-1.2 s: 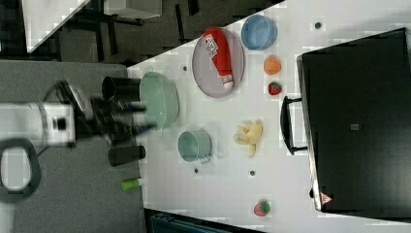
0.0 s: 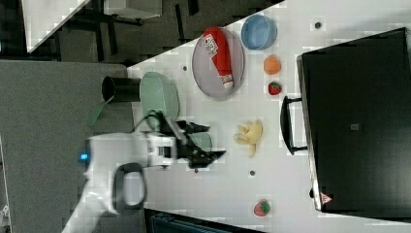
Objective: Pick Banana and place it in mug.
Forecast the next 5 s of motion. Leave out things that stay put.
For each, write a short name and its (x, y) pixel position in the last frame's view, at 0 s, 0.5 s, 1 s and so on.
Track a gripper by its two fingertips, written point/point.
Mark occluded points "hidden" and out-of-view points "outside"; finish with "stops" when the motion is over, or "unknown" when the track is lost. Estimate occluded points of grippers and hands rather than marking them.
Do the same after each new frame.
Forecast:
yellow peeled toy banana: (250, 135) (250, 135) (251, 135) (239, 137) (211, 140) (183, 143) (156, 150) (136, 160) (161, 155) (180, 153) (189, 154)
black two-finger robot gripper: (210, 128)/(226, 152) (224, 123)/(240, 144) (240, 124)/(253, 141) (236, 131)/(248, 144) (208, 135)/(219, 146) (181, 139)/(191, 148) (155, 143)/(164, 155) (136, 148)/(143, 164) (159, 148)/(166, 159) (173, 147)/(180, 159) (169, 141)/(178, 161)

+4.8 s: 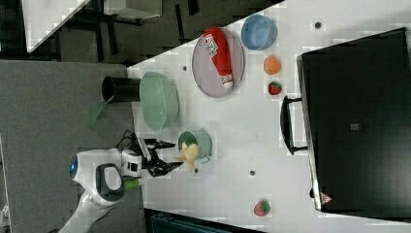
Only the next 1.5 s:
black two-finger robot gripper: (176, 145)/(184, 163) (159, 136)/(168, 158) (143, 129)/(153, 155) (127, 135)/(144, 166)

